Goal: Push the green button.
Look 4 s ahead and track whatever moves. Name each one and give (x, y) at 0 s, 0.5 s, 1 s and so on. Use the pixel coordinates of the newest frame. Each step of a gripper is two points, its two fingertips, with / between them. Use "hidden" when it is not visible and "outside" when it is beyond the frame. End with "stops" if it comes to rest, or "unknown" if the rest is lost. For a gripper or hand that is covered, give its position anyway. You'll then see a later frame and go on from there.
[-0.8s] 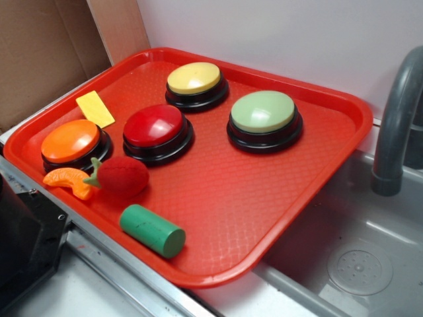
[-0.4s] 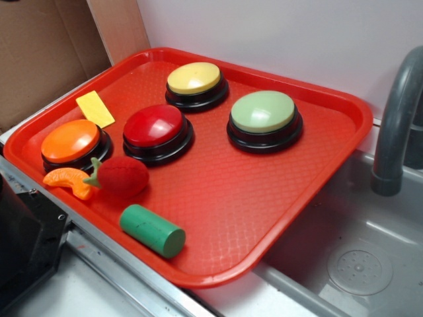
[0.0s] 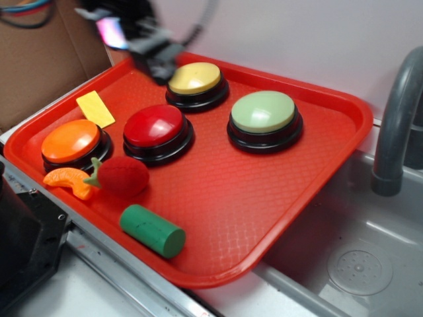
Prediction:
robot's right gripper: (128, 60)/(164, 84) (233, 70)/(269, 95) (235, 67)/(273, 88) (237, 85)/(276, 105) (232, 99)/(271, 119) (218, 61)/(256, 85) (190, 61)/(230, 79) (180, 52)/(220, 69) (172, 34)/(212, 54)

